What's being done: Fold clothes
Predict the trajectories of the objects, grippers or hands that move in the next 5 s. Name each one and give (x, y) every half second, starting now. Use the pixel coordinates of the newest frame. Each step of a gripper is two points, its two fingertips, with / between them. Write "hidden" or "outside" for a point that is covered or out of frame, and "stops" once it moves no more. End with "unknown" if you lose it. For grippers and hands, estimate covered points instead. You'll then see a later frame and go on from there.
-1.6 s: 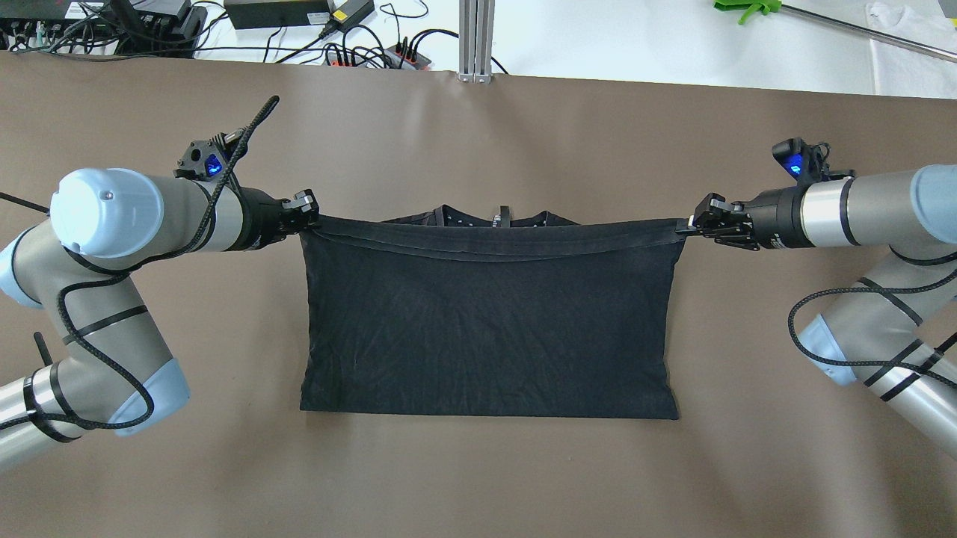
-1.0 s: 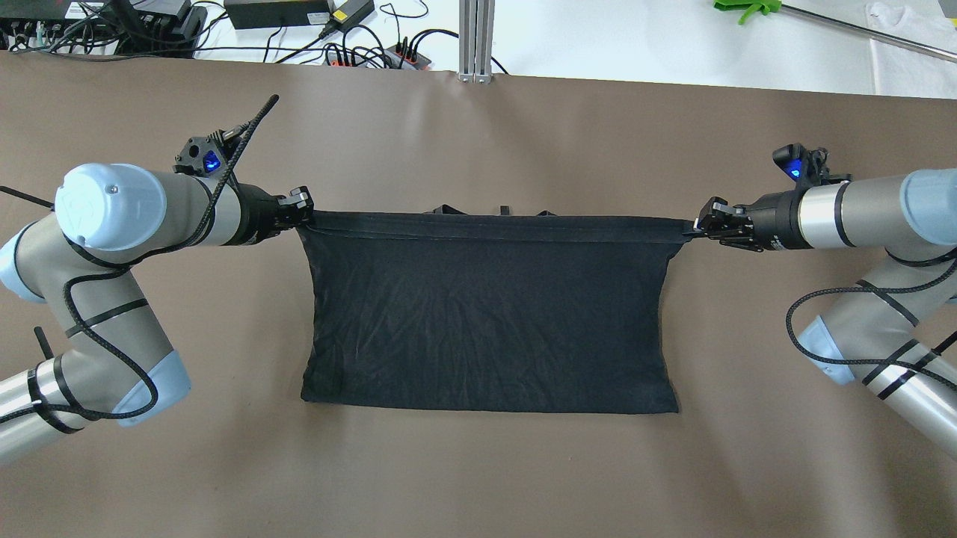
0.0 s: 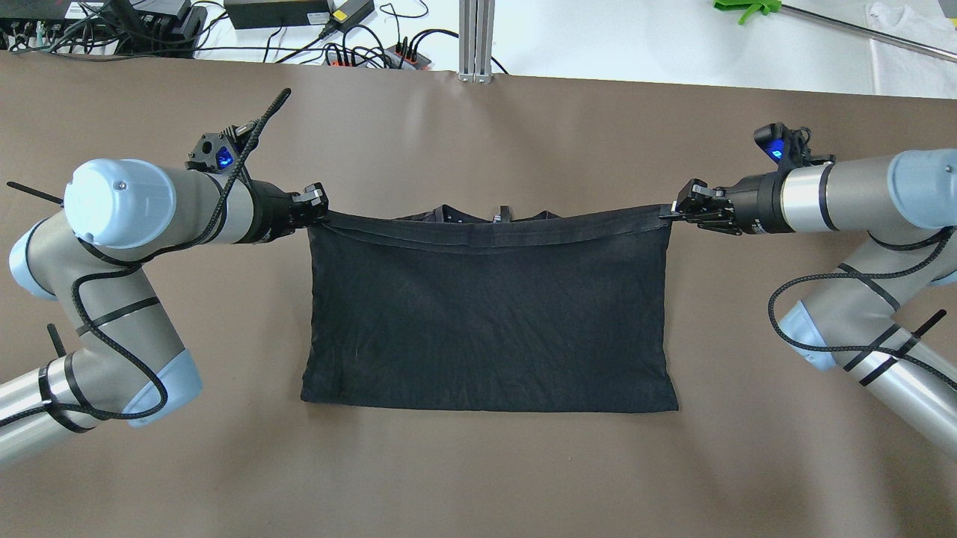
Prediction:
black t-shirt: (489, 311) (488, 312) (488, 314) (487, 315) (487, 315) (487, 315) (487, 315) (486, 319) (482, 332) (479, 344) (476, 358)
robot's left gripper: (325, 217)/(328, 216) (304, 222)/(337, 203) (291, 214)/(336, 187) (281, 201)/(327, 172) (275, 198)/(321, 169) (275, 198)/(321, 169) (275, 199)/(321, 170) (275, 199)/(321, 171) (275, 199)/(321, 170) (270, 200)/(316, 171) (267, 197)/(313, 169)
robot's right gripper: (661, 213)/(662, 213) (654, 205)/(679, 223) (661, 230)/(694, 255) (667, 310)/(701, 338) (665, 368)/(700, 393) (647, 391)/(684, 411) (649, 388)/(685, 408) (651, 390)/(673, 402) (651, 398)/(651, 398) (621, 440)/(622, 440) (590, 524)/(591, 524)

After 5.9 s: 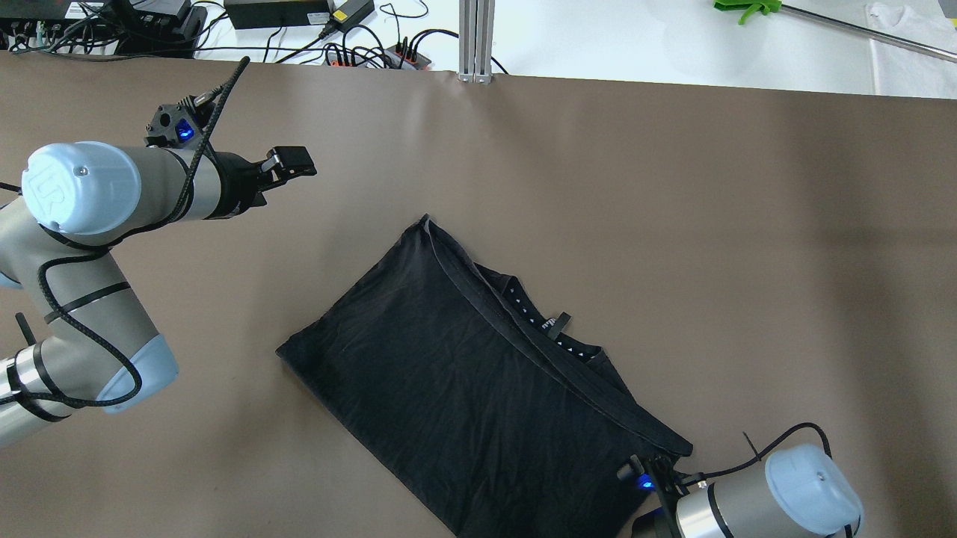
black t-shirt: (481, 390) (481, 390) (481, 390) (481, 390) (482, 390) (482, 390) (483, 390) (486, 388) (495, 382) (496, 363) (496, 342)
robot's left gripper: (267, 196)/(312, 168) (259, 238)/(304, 210) (260, 318)/(303, 293) (266, 353)/(310, 332) (267, 359)/(309, 339) (285, 355)/(306, 345) (301, 353)/(303, 353) (310, 331)/(311, 330) (343, 281)/(344, 280) (370, 229)/(371, 228) (410, 184)/(412, 183)
robot's right gripper: outside (575, 476)/(616, 488) (606, 397)/(647, 412) (614, 369)/(656, 383) (609, 366)/(651, 380) (610, 365)/(652, 380) (610, 365)/(652, 380) (610, 366)/(652, 381) (609, 363)/(651, 378) (608, 359)/(650, 373) (613, 353)/(655, 368)

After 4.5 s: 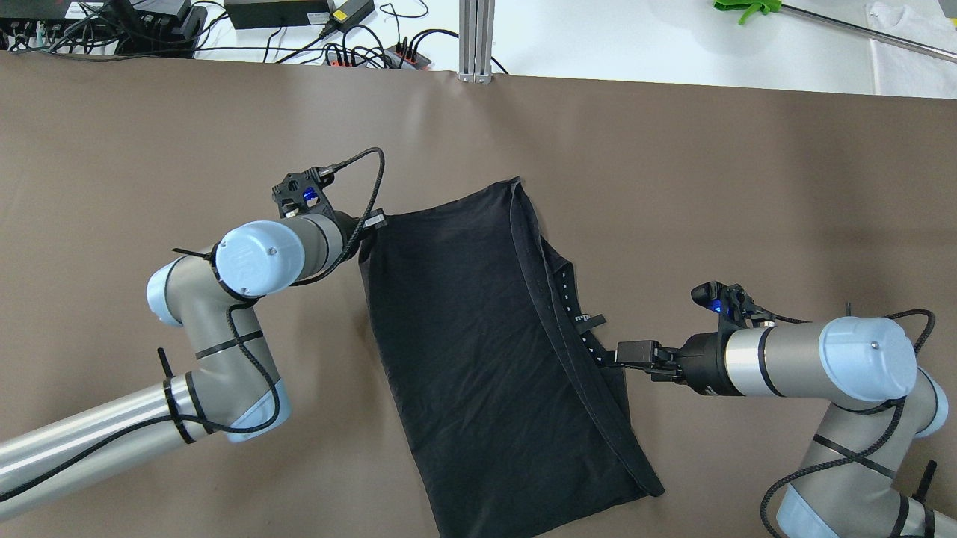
black t-shirt: (496, 362) (495, 341) (494, 330) stops
robot's left gripper: (373, 226)/(374, 225) (412, 181)/(413, 180) (413, 160)/(415, 160) (406, 159)/(428, 150) (395, 152)/(441, 132) (359, 165)/(405, 144) (341, 173)/(388, 152) (338, 172)/(386, 150) stops
robot's right gripper: (609, 359)/(650, 373) (613, 352)/(655, 367) (610, 347)/(652, 362) (605, 346)/(647, 360) (579, 313)/(626, 324) (564, 278)/(616, 284) (554, 216)/(604, 220) (556, 208)/(604, 211) (543, 196)/(590, 199) (547, 184)/(593, 186) (553, 185)/(599, 185)

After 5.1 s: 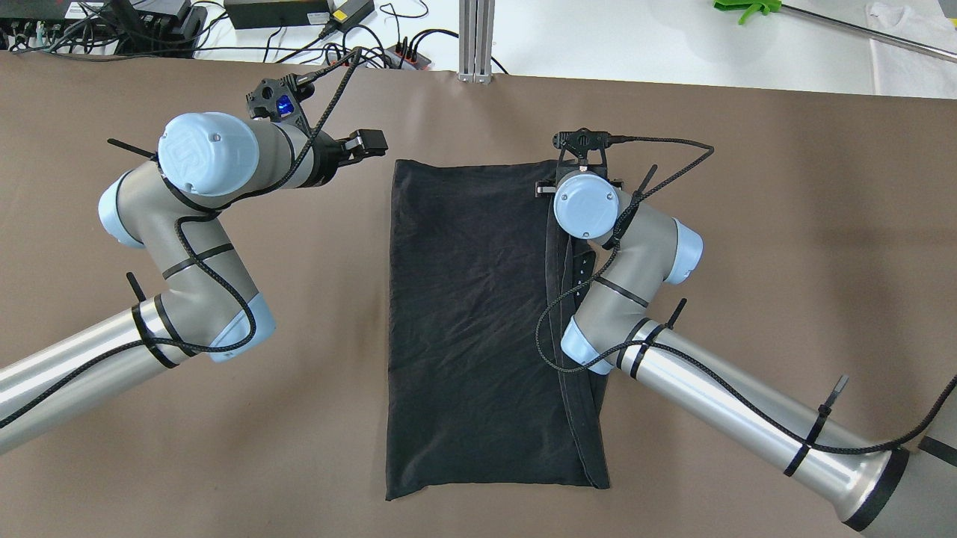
robot's right gripper: (554, 185)/(600, 185) (567, 183)/(613, 181) (587, 183)/(632, 180) (583, 168)/(629, 166) (558, 174)/(605, 176) (552, 187)/(598, 188) (559, 195)/(606, 195) (575, 213)/(622, 211) (600, 230)/(646, 225) (575, 216)/(623, 214) (550, 241)/(597, 241)

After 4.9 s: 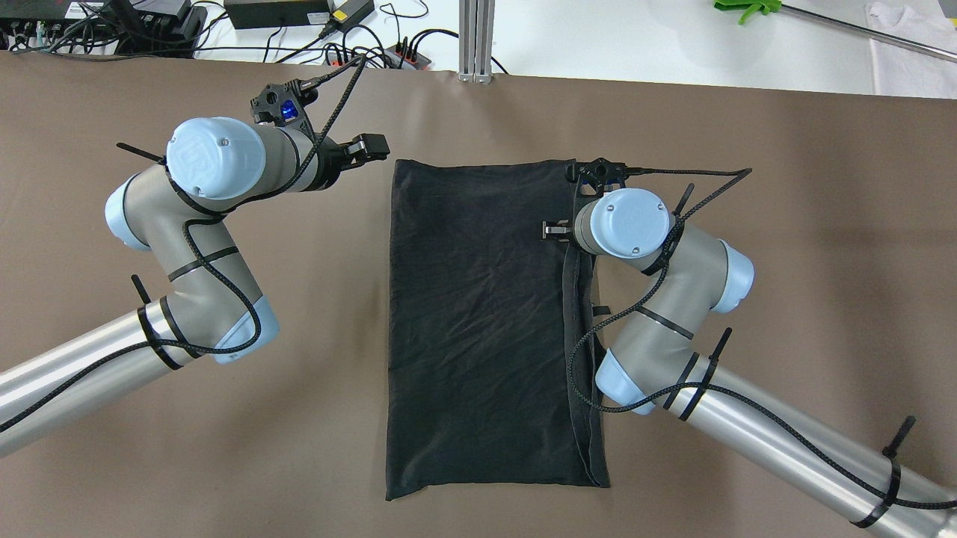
robot's right gripper: (552, 235)/(600, 235) (556, 255)/(603, 255) (587, 266)/(635, 263) (602, 265)/(651, 260) (566, 279)/(618, 277) (551, 314)/(602, 311) (565, 322)/(616, 319) (579, 320)/(629, 318) (606, 311)/(656, 305) (591, 301)/(643, 295) (532, 317)/(582, 318)

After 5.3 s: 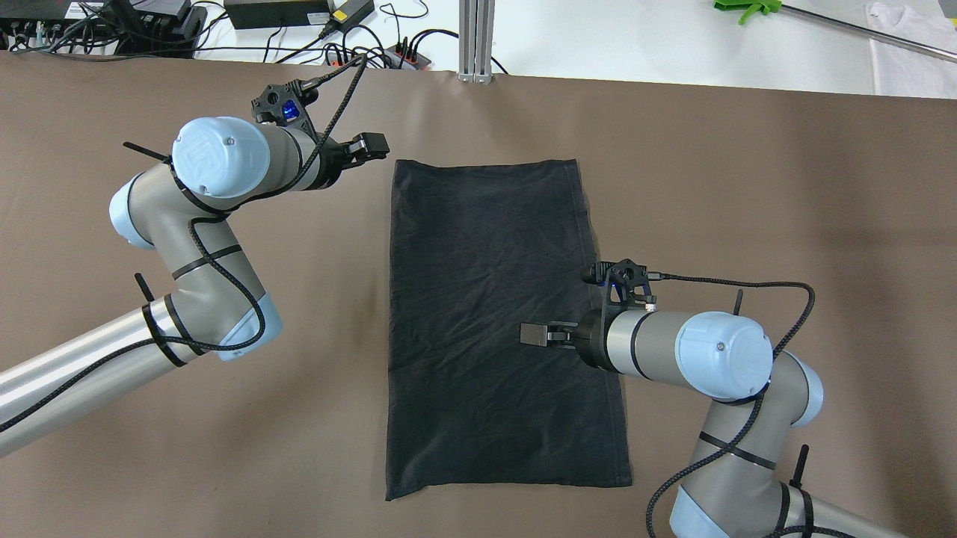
robot's right gripper: (523, 329)/(571, 331) (535, 338)/(581, 341) (556, 346)/(601, 348) (562, 351)/(606, 354) (552, 359)/(596, 371) (566, 409)/(610, 427) (560, 436)/(605, 452) (555, 439)/(600, 455) (544, 443)/(588, 458) (531, 443)/(558, 452) (539, 444)/(542, 445)

